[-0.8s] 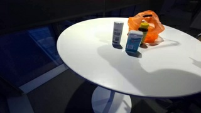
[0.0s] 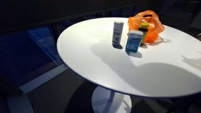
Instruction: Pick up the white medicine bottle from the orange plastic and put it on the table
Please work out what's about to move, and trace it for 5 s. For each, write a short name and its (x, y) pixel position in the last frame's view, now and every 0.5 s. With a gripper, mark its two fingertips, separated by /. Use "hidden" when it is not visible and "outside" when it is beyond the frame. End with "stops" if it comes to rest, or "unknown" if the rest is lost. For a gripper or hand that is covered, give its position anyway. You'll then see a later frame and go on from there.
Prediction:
white medicine bottle: (141, 29) (141, 29) (141, 29) (141, 29) (141, 29) (141, 29) (141, 29) (140, 17) (134, 3) (107, 26) (103, 28)
black robot gripper: outside outside outside (141, 8)/(156, 6) (137, 17)/(150, 14) (135, 20)/(147, 17) (135, 20)/(146, 17) (136, 9)/(145, 7) outside outside outside

